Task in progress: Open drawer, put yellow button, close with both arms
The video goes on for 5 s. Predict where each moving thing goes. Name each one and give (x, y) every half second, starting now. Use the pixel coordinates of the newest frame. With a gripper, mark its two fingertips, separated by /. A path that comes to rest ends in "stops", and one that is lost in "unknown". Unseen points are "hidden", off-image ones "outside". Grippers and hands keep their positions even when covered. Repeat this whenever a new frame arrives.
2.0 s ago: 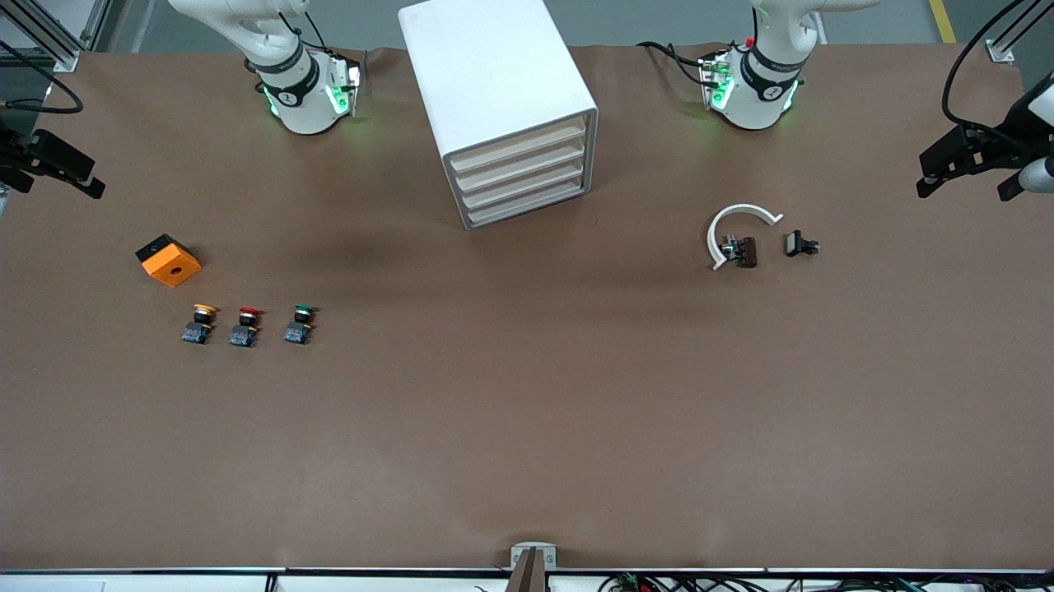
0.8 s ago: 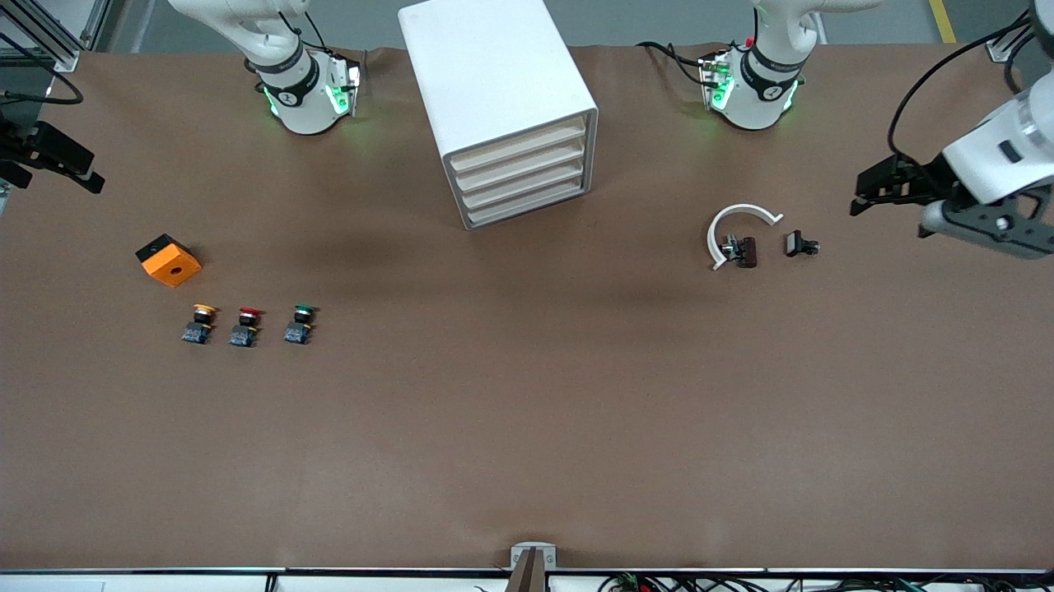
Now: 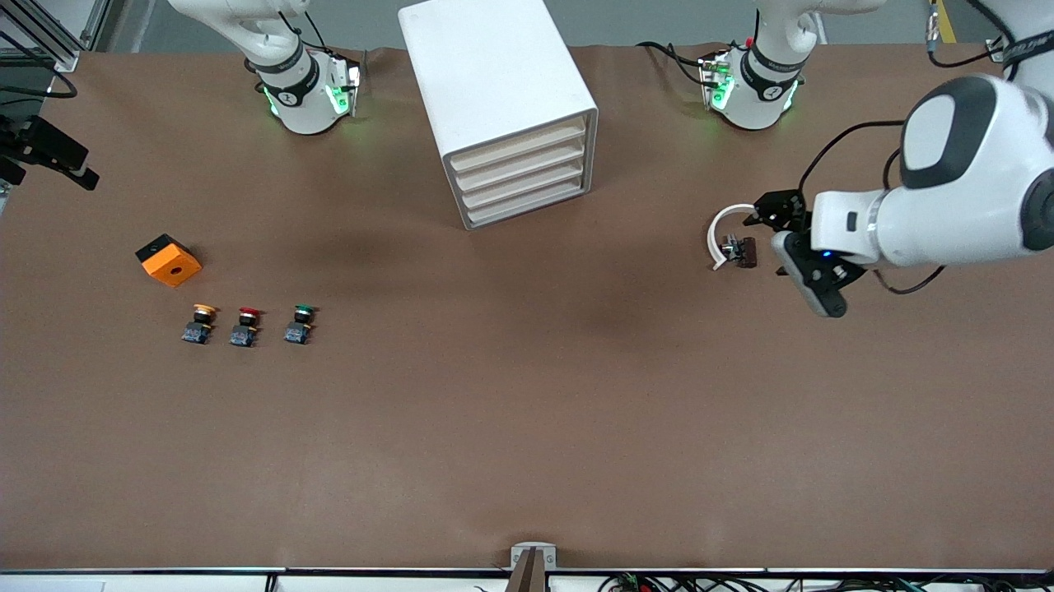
robot's left gripper: (747, 223)/(778, 268) (685, 220)/(705, 265) (645, 210)/(660, 253) (618, 185)/(630, 224) (581, 160)/(590, 185) (563, 151)/(573, 176) (543, 138)/(554, 166) (536, 135)/(546, 161) (530, 132)/(539, 156) (531, 136)/(536, 149) (531, 138)/(534, 144)
robot's right gripper: (24, 179)/(93, 184) (33, 186)/(100, 191) (63, 231)/(126, 237) (59, 263)/(117, 273) (65, 303)/(118, 313) (105, 319)/(149, 330) (140, 319)/(181, 330) (158, 328)/(197, 339) (169, 327)/(207, 337) (180, 329)/(206, 337) (186, 332)/(203, 336)

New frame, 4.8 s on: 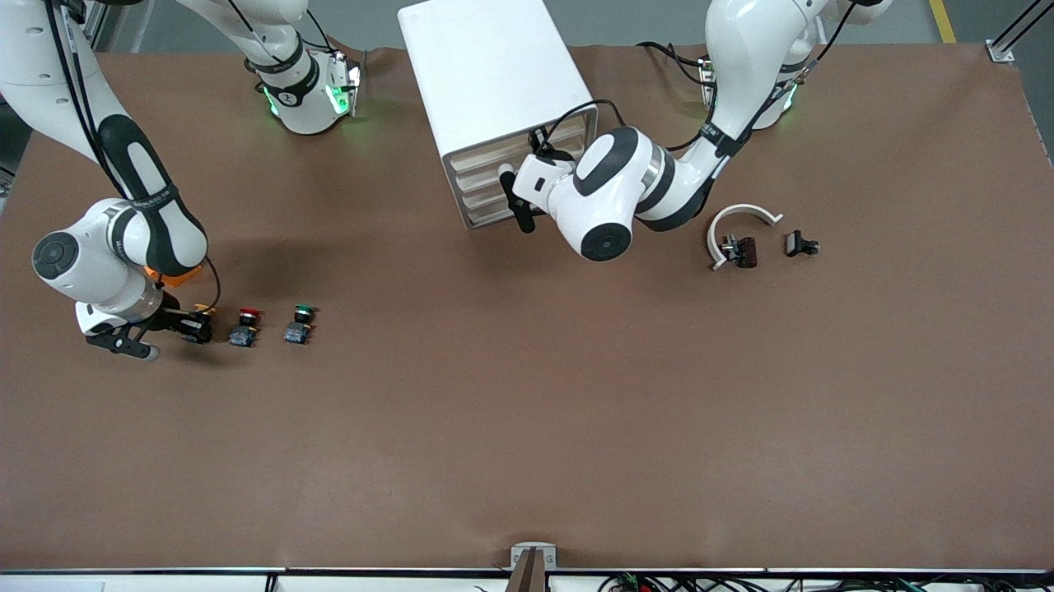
yellow push button: (199, 324) (203, 320) (214, 312) (250, 299) (302, 287) (348, 268) (391, 239) (439, 211) (490, 177) (522, 167) (550, 167)
white drawer: (504, 97) (504, 97) (506, 103) (512, 118) (518, 135) (524, 151) (529, 165) stops
robot's left gripper: (531, 138)/(534, 144) (532, 138)/(534, 144) (535, 143)/(537, 149) (544, 158)/(547, 164) (552, 175)/(555, 180) (559, 190)/(562, 196) (569, 205)/(572, 210) (570, 208)/(577, 222) (573, 211)/(595, 246) (604, 209)/(628, 245) (686, 214)/(717, 247)
robot's right gripper: (186, 332)/(203, 336) (193, 328)/(209, 332) (196, 319)/(213, 326) (239, 304)/(256, 314) (297, 288)/(312, 302) (333, 270)/(347, 288) (376, 239)/(389, 259) (420, 214)/(432, 235) (475, 173)/(484, 195) (504, 163)/(511, 184) (537, 167)/(542, 188)

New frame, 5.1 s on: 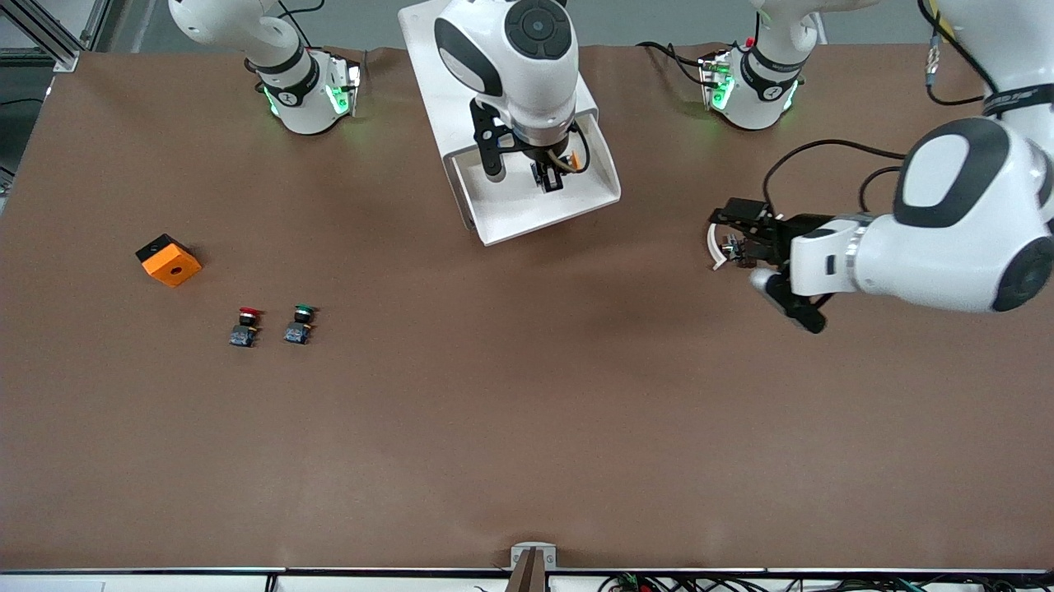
robot's left gripper: (712, 217)/(747, 249) (785, 222)/(833, 245) (837, 235)/(900, 248) (899, 245)/(968, 251) (925, 228)/(998, 231) (923, 240)/(996, 243) (906, 242)/(979, 248) (836, 270)/(904, 273) (720, 301)/(779, 297) (628, 301)/(682, 296) (563, 276)/(614, 270)
robot's right gripper: (541, 166)/(546, 186) (547, 172)/(551, 192) (555, 170)/(558, 190) (560, 171)/(563, 191) (560, 166)/(568, 201) (524, 157)/(553, 198) (432, 183)/(478, 216) (301, 226)/(362, 245) (144, 259)/(211, 262) (65, 258)/(132, 261) (51, 250)/(118, 256)

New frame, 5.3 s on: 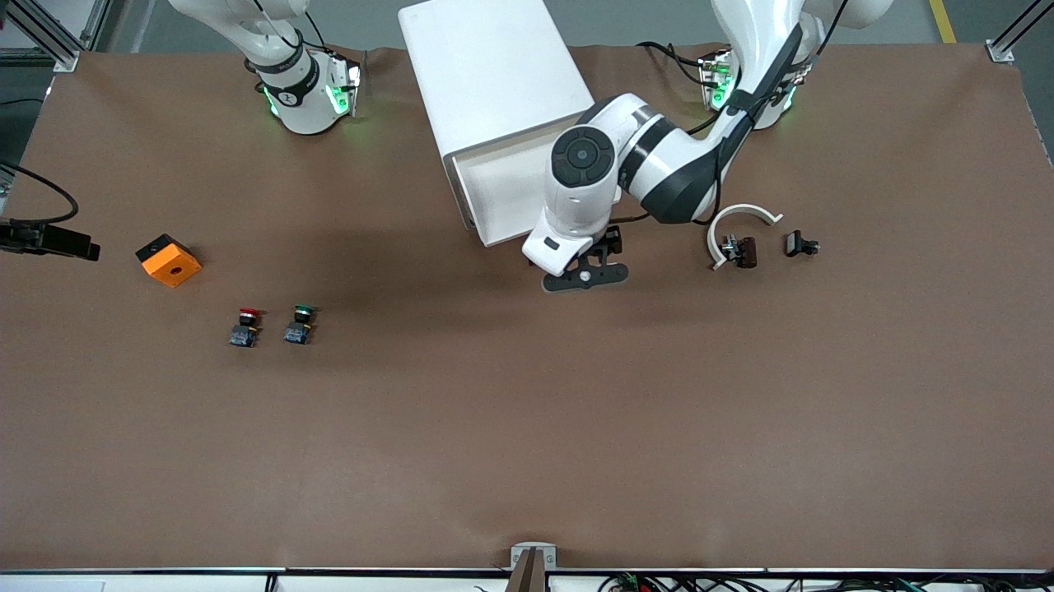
white drawer: (530, 168) (530, 166) (523, 148) (515, 126) (507, 105) (504, 97) stops
robot's left gripper: (547, 265)/(596, 258) (522, 242)/(570, 235) (506, 225)/(553, 217) (489, 204)/(536, 197) (479, 188)/(525, 180) (472, 176)/(517, 167) (473, 179)/(518, 170) (508, 238)/(555, 224) (581, 302)/(629, 288) (699, 333)/(753, 322) (848, 314)/(913, 311)
robot's right gripper: (26, 245)/(95, 252) (11, 224)/(81, 231) (15, 198)/(83, 204) (18, 200)/(88, 205) (22, 194)/(90, 198) (22, 189)/(90, 194) (20, 190)/(88, 194) (14, 190)/(83, 193) stops

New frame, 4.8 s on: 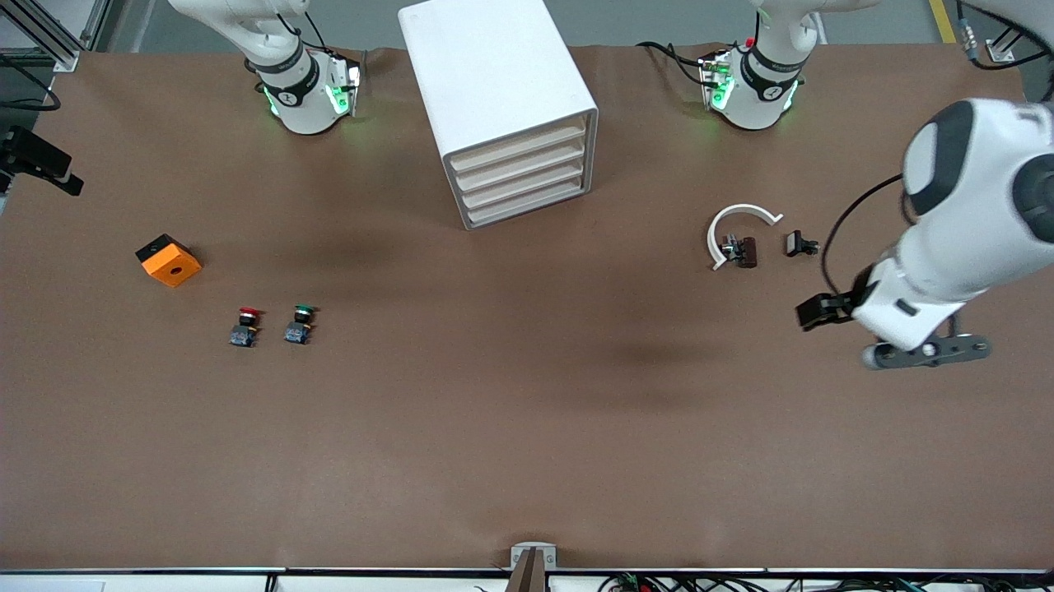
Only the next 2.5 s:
robot's left gripper: (804, 326)/(864, 320) (902, 291)/(972, 287) (924, 264)/(998, 262) (908, 245)/(981, 245) (903, 228)/(976, 228) (899, 225)/(972, 225)

